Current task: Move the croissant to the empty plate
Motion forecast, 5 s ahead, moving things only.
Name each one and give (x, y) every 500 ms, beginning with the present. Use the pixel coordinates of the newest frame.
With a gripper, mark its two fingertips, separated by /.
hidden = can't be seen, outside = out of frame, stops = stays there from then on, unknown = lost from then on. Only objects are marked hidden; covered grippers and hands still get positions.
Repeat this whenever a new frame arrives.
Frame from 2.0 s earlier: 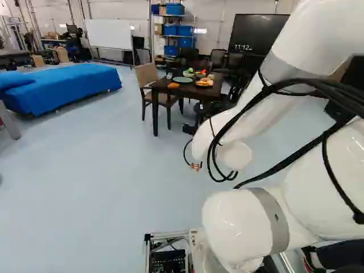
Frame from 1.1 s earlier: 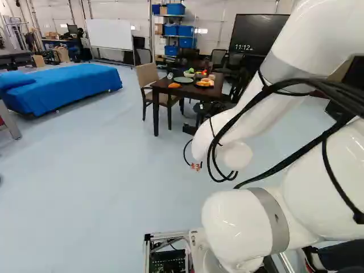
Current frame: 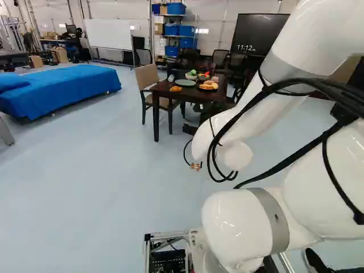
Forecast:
golden croissant: (176, 89) (176, 91) (178, 94) (180, 97) (181, 99) (182, 102) (182, 106) (183, 110) (184, 114) (185, 119) (186, 121)

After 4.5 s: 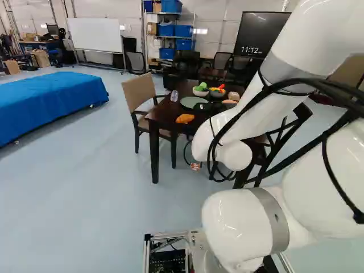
robot's right gripper: (188, 125)/(212, 125) (188, 125)/(212, 125) (188, 125)/(212, 125) (188, 125)/(212, 124) (185, 115)/(209, 115) (181, 111)/(204, 110) (180, 111)/(202, 111) (181, 112)/(202, 112) (181, 115)/(203, 115) stops

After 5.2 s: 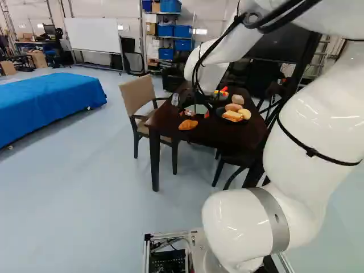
robot's right gripper: (183, 115)/(205, 118) (185, 117)/(208, 120) (183, 118)/(206, 121) (183, 117)/(205, 120) (183, 116)/(205, 120) (183, 115)/(205, 122) (184, 113)/(204, 124) (186, 112)/(202, 126) (187, 112)/(201, 127) (186, 111)/(200, 125) (183, 111)/(196, 124)

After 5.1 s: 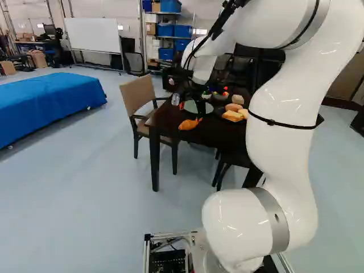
golden croissant: (188, 125) (188, 125) (188, 125) (188, 125) (188, 125) (188, 125) (188, 125) (188, 124) (188, 122) (189, 116) (191, 108)
robot's right gripper: (183, 111)/(196, 125) (183, 112)/(196, 125) (183, 115)/(196, 128) (183, 116)/(196, 129) (182, 117)/(195, 130) (183, 120)/(193, 130) (185, 122)/(191, 129) (185, 123)/(190, 128) (186, 121)/(190, 126) (187, 115)/(192, 120) (190, 106)/(194, 111)

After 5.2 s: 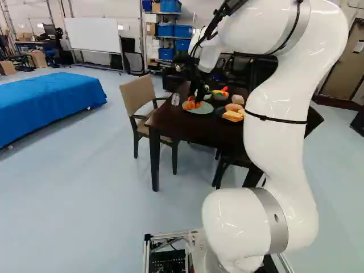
robot's right gripper: (190, 104)/(194, 109) (191, 100)/(195, 105) (192, 98)/(196, 102) (193, 99)/(196, 104) (192, 103)/(196, 108) (192, 100)/(197, 108) (191, 96)/(200, 108) (192, 93)/(202, 106) (193, 91)/(204, 104) (194, 92)/(206, 106) (196, 95)/(208, 110)

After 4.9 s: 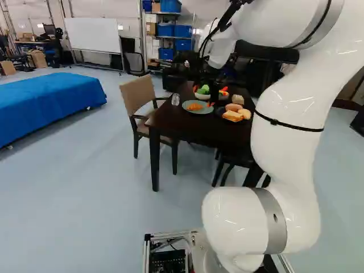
robot's right gripper: (196, 94)/(208, 109) (198, 98)/(210, 113) (200, 101)/(213, 118) (200, 104)/(214, 122) (200, 105)/(214, 123) (200, 106)/(215, 125) (199, 108)/(215, 126) (197, 111)/(215, 128) (195, 114)/(215, 128) (193, 118)/(215, 128) (191, 121)/(214, 127)

